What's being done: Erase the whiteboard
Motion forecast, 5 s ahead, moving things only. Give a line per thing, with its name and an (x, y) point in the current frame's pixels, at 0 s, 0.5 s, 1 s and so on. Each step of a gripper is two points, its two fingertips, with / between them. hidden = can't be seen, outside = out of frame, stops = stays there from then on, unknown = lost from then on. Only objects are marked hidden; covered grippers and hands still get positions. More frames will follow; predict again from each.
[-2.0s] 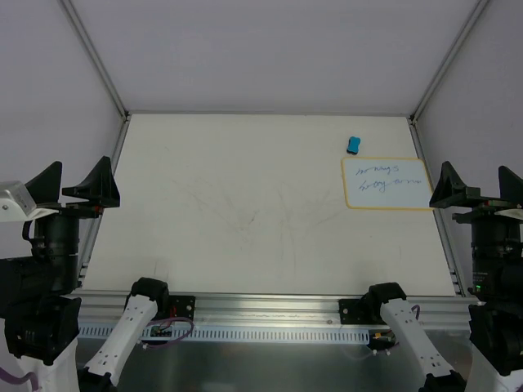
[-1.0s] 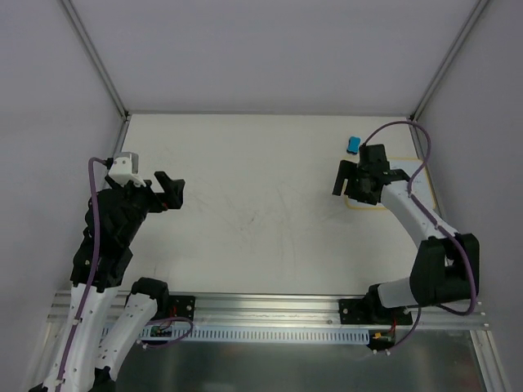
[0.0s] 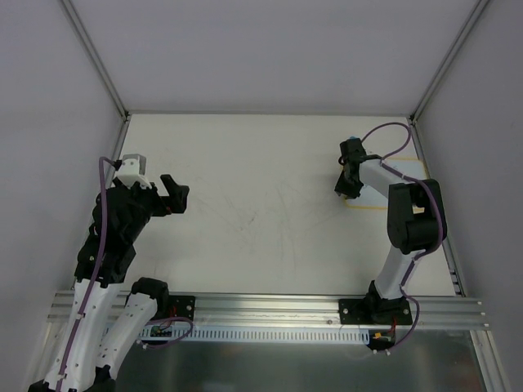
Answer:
yellow-framed whiteboard: (386, 183) (345, 200) (293, 221) stops
blue bone-shaped eraser: (353, 145) (353, 145) (353, 145) (353, 145) (353, 145) (353, 145) (351, 144) (344, 154) (326, 183) (320, 211) (319, 217)
robot's left gripper: (157, 186)/(187, 186) (157, 187)/(187, 186) (156, 190)/(186, 190) (168, 193)/(197, 189) (178, 186)/(205, 181) (180, 182)/(207, 177) (182, 184)/(209, 178) (191, 186)/(217, 181) (222, 192)/(247, 190) (238, 208)/(257, 209) (249, 206)/(249, 206)
robot's right gripper: (340, 194)/(345, 196) (292, 206)/(296, 206) (244, 216)/(250, 215) (314, 144)/(339, 148) (343, 139)/(363, 147) (347, 140)/(361, 148) (349, 142)/(356, 146) (343, 150)/(349, 153) (322, 189)/(328, 191) (316, 209)/(323, 211) (316, 214)/(323, 216)

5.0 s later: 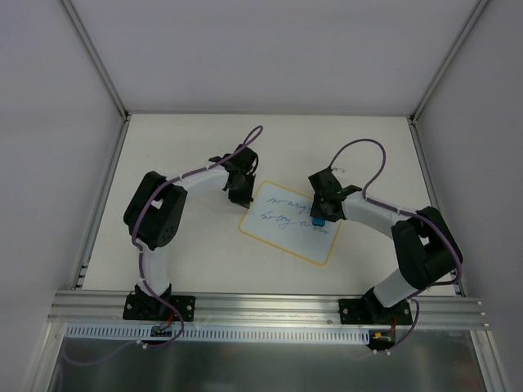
blue bone-shaped eraser: (320, 217) (317, 212) (276, 206) (302, 208) (282, 202) (273, 202) (280, 208) (308, 217) (300, 222) (288, 226) (314, 238)
robot's left gripper: (248, 206)/(249, 206) (250, 214)/(250, 214) (250, 215)/(250, 215) (251, 216)/(251, 216) (251, 216)/(251, 216) (252, 216)/(252, 216) (252, 217)/(252, 217) (253, 217)/(253, 217) (253, 217)/(253, 217) (251, 217)/(252, 217) (248, 217)/(248, 217)
robot's right gripper: (316, 214)/(323, 216) (313, 209)/(320, 211) (272, 204)/(279, 204) (302, 206)/(310, 207) (277, 201)/(284, 201) (267, 200)/(274, 201) (276, 205)/(283, 206) (305, 214)/(312, 216) (304, 220)/(311, 222) (277, 222)/(284, 223) (313, 235)/(320, 237)

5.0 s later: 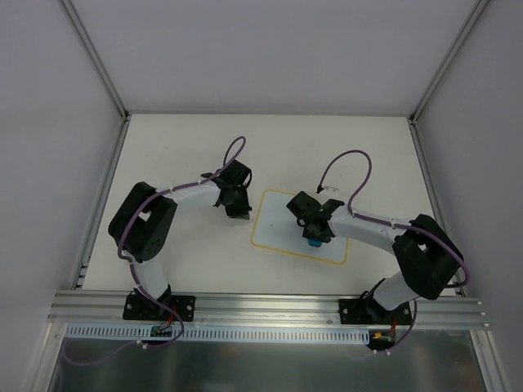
yellow-framed whiteboard: (301, 226) (292, 220) (290, 218) (291, 217) (291, 217) (293, 215) (294, 215) (296, 214) stops
blue bone-shaped eraser: (315, 238) (306, 230) (302, 228) (278, 223) (272, 222) (272, 222) (268, 221) (272, 220) (294, 219) (322, 221) (325, 220)
robot's left gripper: (248, 218)/(248, 217) (236, 229)/(246, 228) (243, 234)/(243, 233) (243, 234)/(243, 234) (242, 234)/(243, 234) (244, 234)/(245, 233) stops
robot's right gripper: (312, 234)/(319, 236) (302, 227)/(309, 228) (298, 224)/(306, 225) (269, 220)/(276, 221) (269, 220)/(276, 221) (267, 220)/(274, 220) (263, 218)/(270, 220) (266, 216)/(273, 219) (294, 209)/(300, 213) (318, 211)/(324, 215) (330, 216)/(335, 222)

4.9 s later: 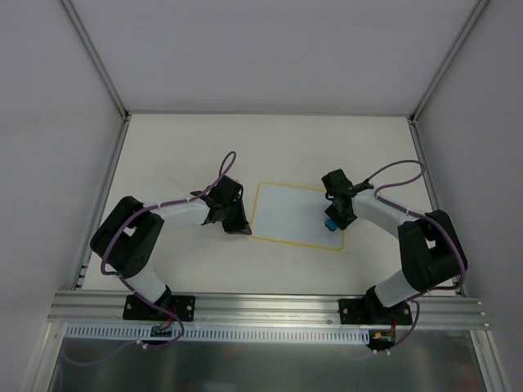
blue bone-shaped eraser: (334, 223) (288, 207) (275, 206) (273, 211) (271, 217) (274, 228) (304, 220) (359, 198) (373, 201) stops
robot's left gripper: (248, 232)/(249, 232) (248, 233)/(248, 232) (247, 232)/(248, 232) (247, 232)/(248, 232) (247, 232)/(247, 232) (245, 232)/(246, 231) (244, 231)/(245, 231) (243, 230)/(244, 230) (240, 229)/(244, 227) (219, 210)/(245, 204) (157, 148)/(192, 146)
robot's right gripper: (333, 218)/(338, 224) (278, 200)/(284, 201) (272, 204)/(278, 202) (270, 213)/(275, 209) (268, 220)/(272, 215) (271, 229)/(275, 224) (296, 223)/(302, 220) (353, 193)/(361, 194) (372, 197)/(381, 201) (371, 184)/(397, 195) (427, 133)/(466, 146)

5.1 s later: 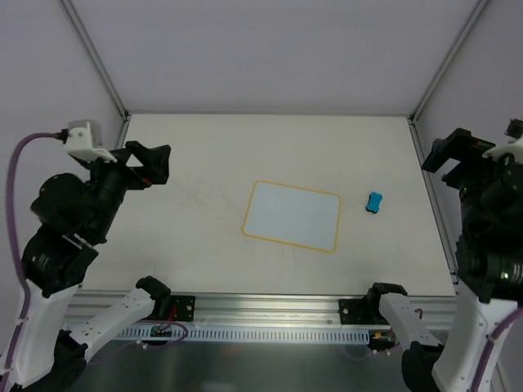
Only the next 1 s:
robot's left gripper: (132, 147)/(168, 145) (70, 165)/(112, 164) (65, 175)/(107, 174)
robot's right gripper: (439, 139)/(482, 153) (451, 176)/(502, 187) (451, 185)/(503, 195)

